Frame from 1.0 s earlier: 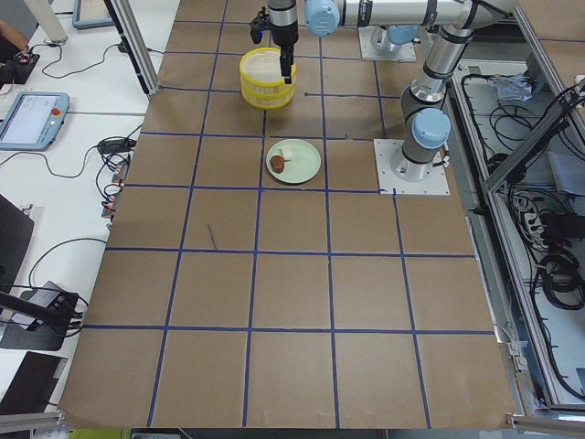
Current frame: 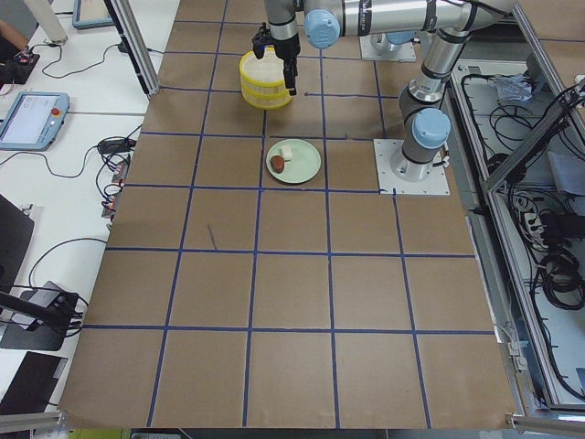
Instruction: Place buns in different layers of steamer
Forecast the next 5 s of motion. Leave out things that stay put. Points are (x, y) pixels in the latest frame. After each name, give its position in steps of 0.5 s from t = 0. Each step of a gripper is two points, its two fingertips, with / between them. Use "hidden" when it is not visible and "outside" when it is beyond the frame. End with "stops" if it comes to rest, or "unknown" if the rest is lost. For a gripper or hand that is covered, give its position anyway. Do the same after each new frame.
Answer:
white bun: (286, 153) (286, 153) (286, 153) (286, 153) (286, 154) (285, 154) (283, 154) (272, 128) (261, 102) (266, 96) (271, 89)
yellow steamer layer: (267, 71) (267, 71) (267, 71) (267, 71) (267, 71) (264, 52) (261, 32) (264, 18) (266, 5) (266, 7) (266, 10)
right gripper: (293, 95)/(292, 91) (298, 119)/(295, 114) (295, 143)/(290, 138) (290, 152)/(286, 147) (286, 155)/(282, 150) (286, 154)/(282, 149) (286, 152)/(282, 148) (275, 126)/(271, 122) (264, 100)/(261, 96) (268, 89)/(268, 86) (272, 79)/(275, 75)
left gripper: outside outside (261, 42)/(261, 37) (263, 48)/(263, 43) (266, 56)/(266, 51) (264, 36)/(264, 32) (261, 16)/(261, 13) outside outside outside outside

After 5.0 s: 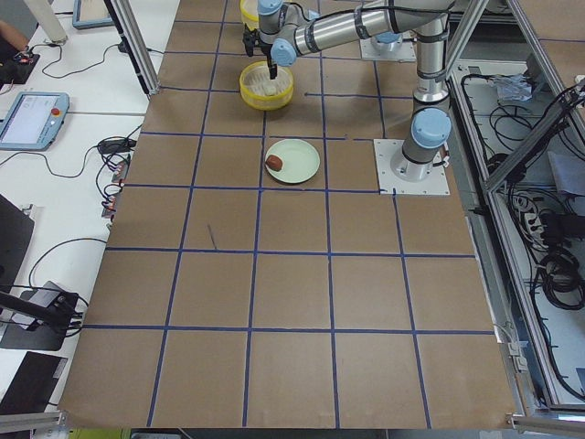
brown bun: (273, 163) (273, 163) (273, 163) (274, 163) (274, 163) (274, 164) (266, 145) (256, 123) (250, 101) (254, 81) (253, 72)
yellow steamer layer: (266, 10) (261, 31) (256, 52) (258, 60) (261, 64) (265, 68) (265, 69) stops
right gripper: (272, 79)/(275, 75) (274, 107)/(275, 103) (275, 136)/(275, 131) (275, 150)/(275, 144) (275, 158)/(276, 152) (274, 165)/(276, 159) (267, 147)/(268, 141) (259, 124)/(258, 118) (255, 102)/(252, 97) (259, 83)/(257, 77) (266, 70)/(267, 65)
left gripper: outside outside (261, 38)/(261, 35) (263, 42)/(263, 38) (265, 47)/(265, 42) (267, 51)/(267, 47) outside outside outside outside outside

